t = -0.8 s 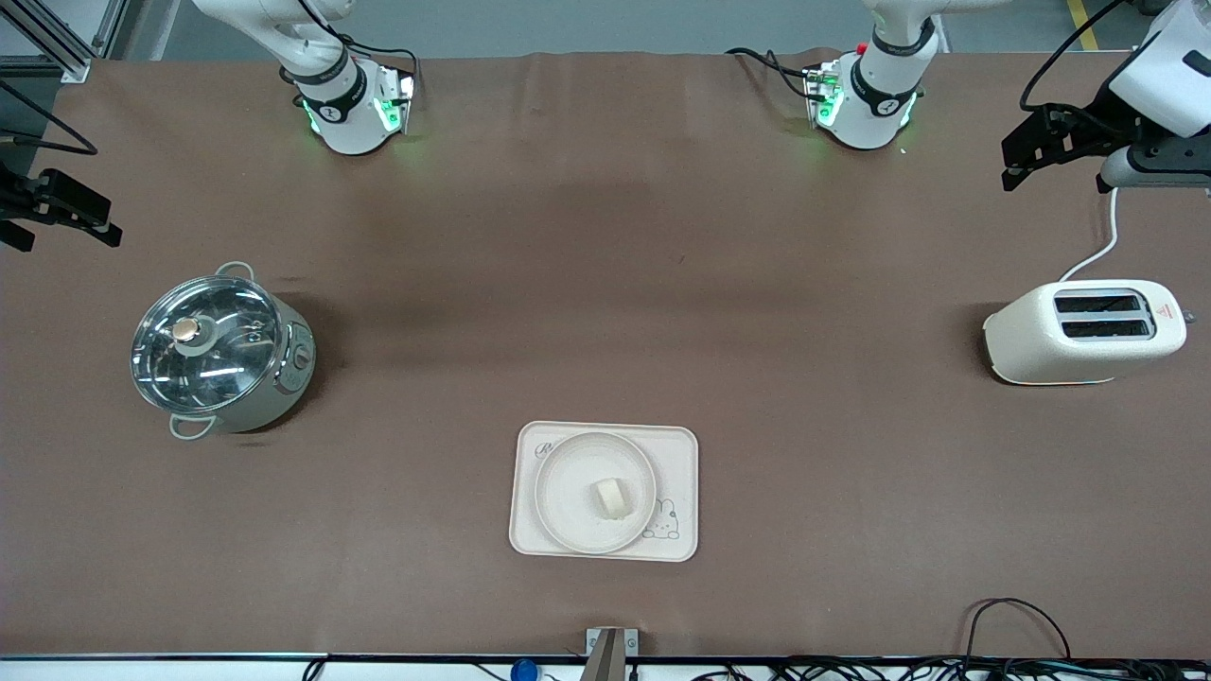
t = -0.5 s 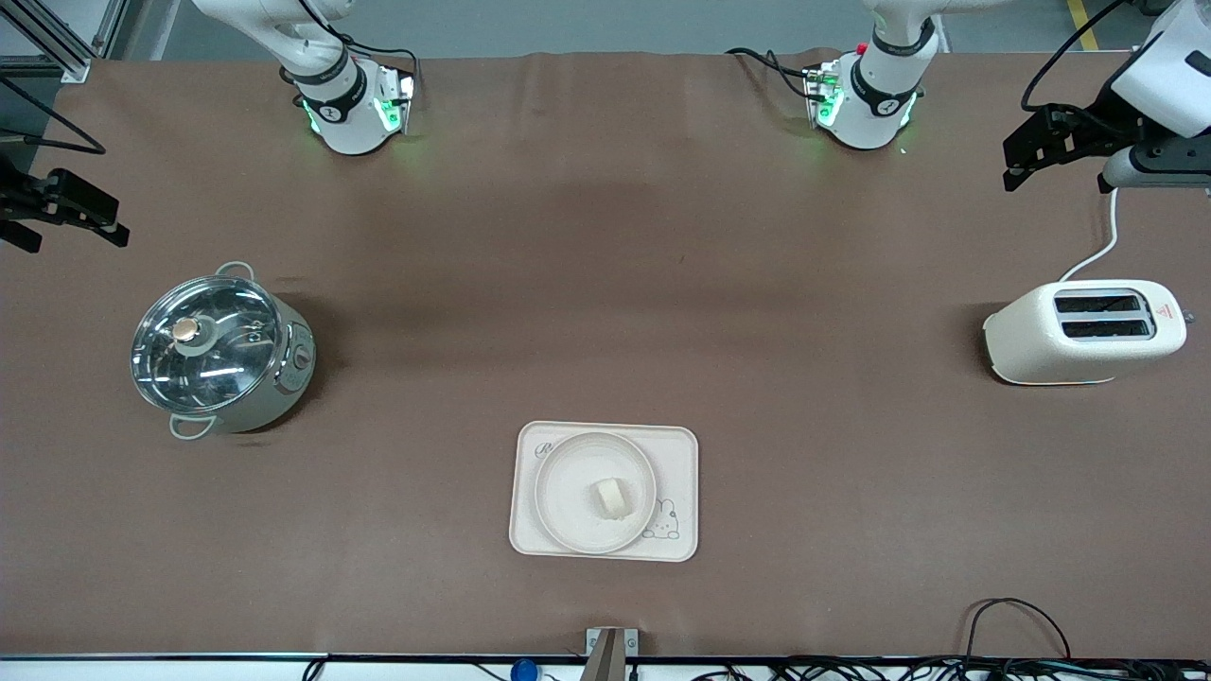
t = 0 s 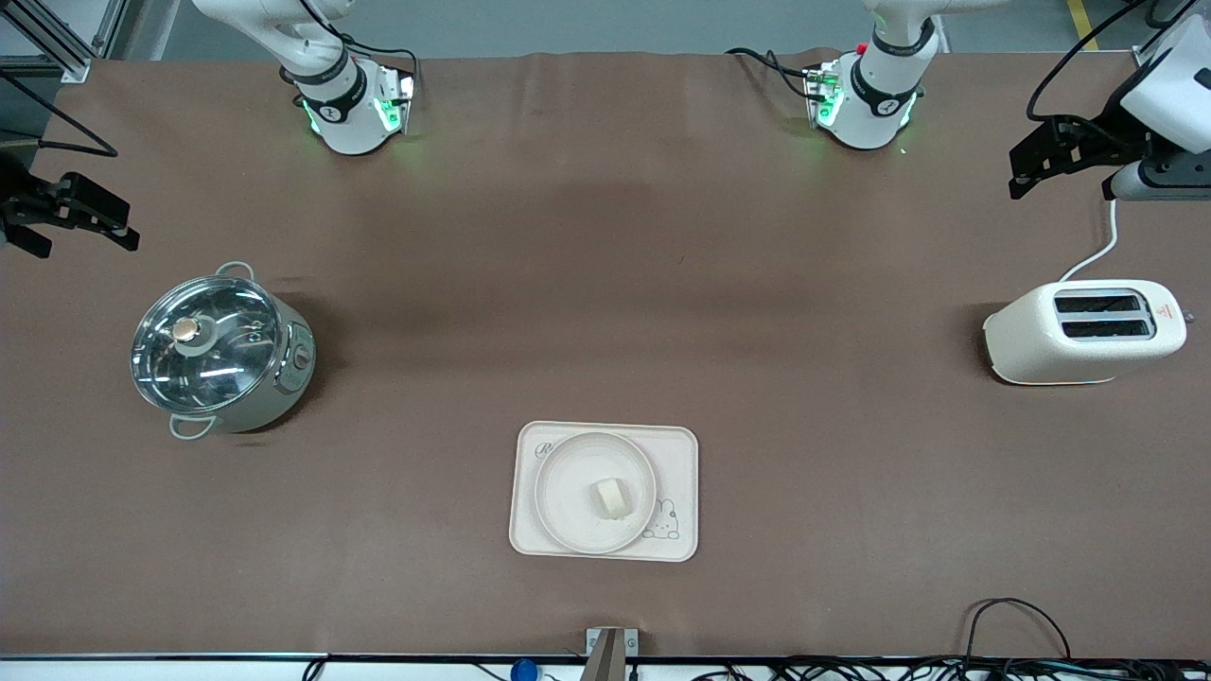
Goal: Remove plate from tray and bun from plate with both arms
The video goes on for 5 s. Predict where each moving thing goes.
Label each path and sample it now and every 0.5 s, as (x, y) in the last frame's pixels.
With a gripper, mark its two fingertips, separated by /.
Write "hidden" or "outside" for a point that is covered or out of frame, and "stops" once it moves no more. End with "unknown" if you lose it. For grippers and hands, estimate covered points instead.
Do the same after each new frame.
round cream plate: (596, 492) (596, 492) (596, 492) (596, 492) (596, 492) (597, 492) (601, 492) (604, 492) (616, 489) (640, 458) (632, 397)
small white bun: (609, 498) (609, 498) (609, 498) (609, 498) (609, 498) (610, 498) (614, 498) (618, 498) (629, 494) (656, 464) (649, 403)
robot's left gripper: (1015, 193)/(1100, 193) (1014, 195)/(1099, 195) (1010, 201)/(1094, 202) (1010, 208)/(1094, 209) (1016, 210)/(1100, 210) (1015, 214)/(1099, 214) (1012, 214)/(1095, 215) (1009, 215)/(1092, 216) (1003, 214)/(1086, 216) (1000, 214)/(1082, 216) (983, 214)/(1064, 214)
robot's right gripper: (51, 250)/(133, 243) (100, 279)/(176, 268) (255, 372)/(318, 362) (395, 419)/(450, 416) (478, 459)/(527, 462) (504, 482)/(548, 487) (521, 487)/(550, 490) (541, 489)/(551, 490) (560, 489)/(563, 489) (590, 466)/(593, 466) (574, 390)/(576, 390)

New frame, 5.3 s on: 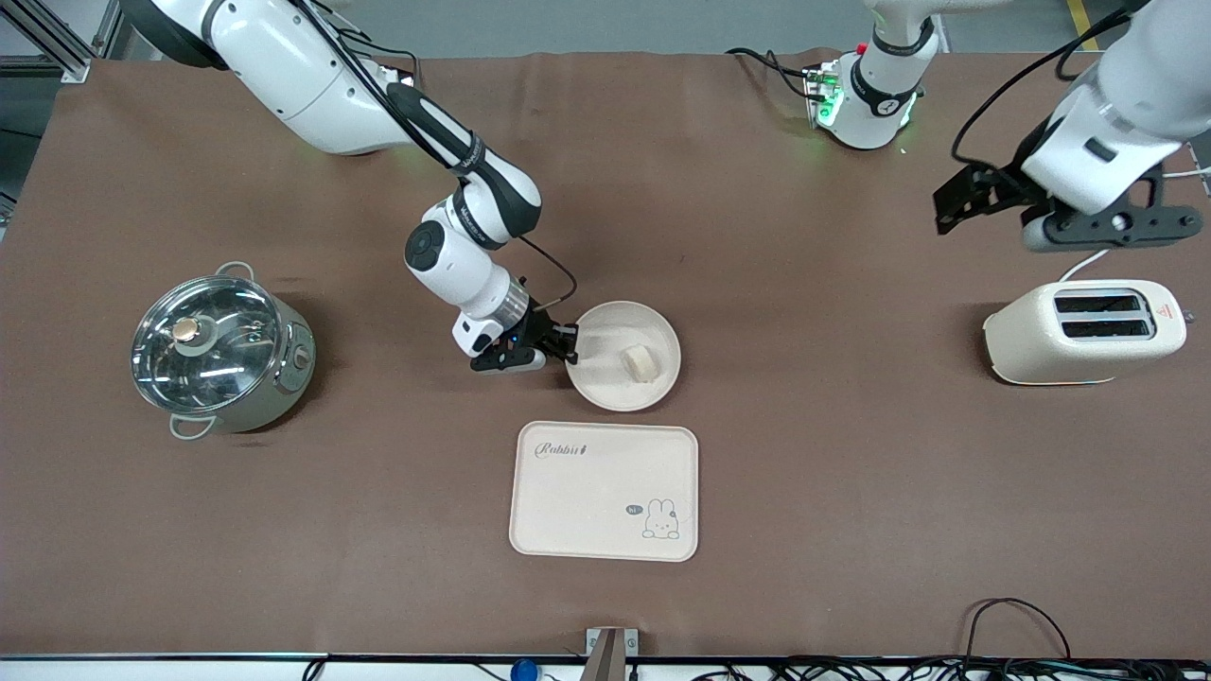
small white bun: (640, 361) (629, 359) (626, 361) (626, 361) hidden hidden hidden hidden hidden (859, 447) (859, 448)
robot's left gripper: (943, 228)/(1021, 225) (813, 313)/(876, 303) (706, 342)/(759, 323) (629, 367)/(671, 337) (608, 377)/(645, 347) (608, 377)/(637, 354) (617, 375)/(628, 367) (669, 406)/(680, 397) (801, 453)/(813, 442) (857, 463)/(872, 448) (862, 483)/(898, 446)
robot's right gripper: (571, 361)/(574, 361) (553, 361)/(565, 359) (537, 359)/(578, 354) (446, 375)/(491, 368) (232, 395)/(289, 385) (126, 337)/(198, 329) (85, 282)/(163, 274) (23, 227)/(103, 227) (24, 232)/(104, 231) (33, 242)/(113, 241) (33, 245)/(114, 243)

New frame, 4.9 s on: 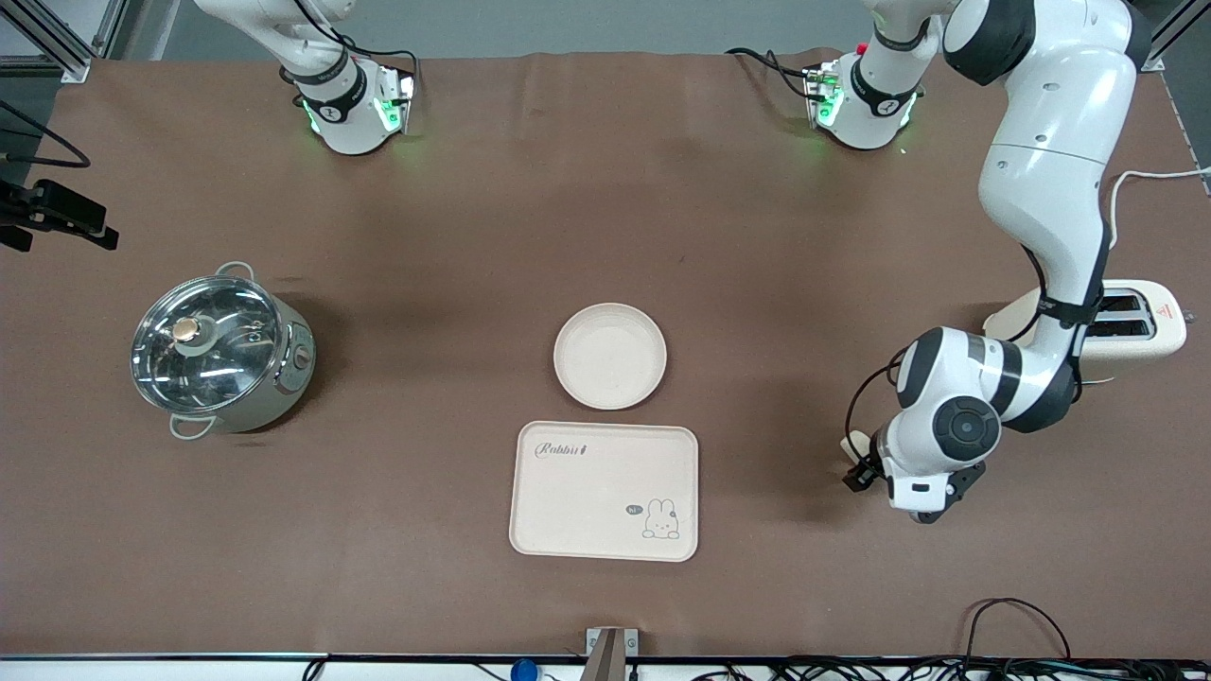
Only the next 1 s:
robot's left gripper: (856, 475)/(888, 443) (909, 471)/(959, 437) (993, 383)/(1068, 367)
robot's right gripper: (32, 243)/(113, 242) (27, 256)/(111, 254) (12, 272)/(100, 268)

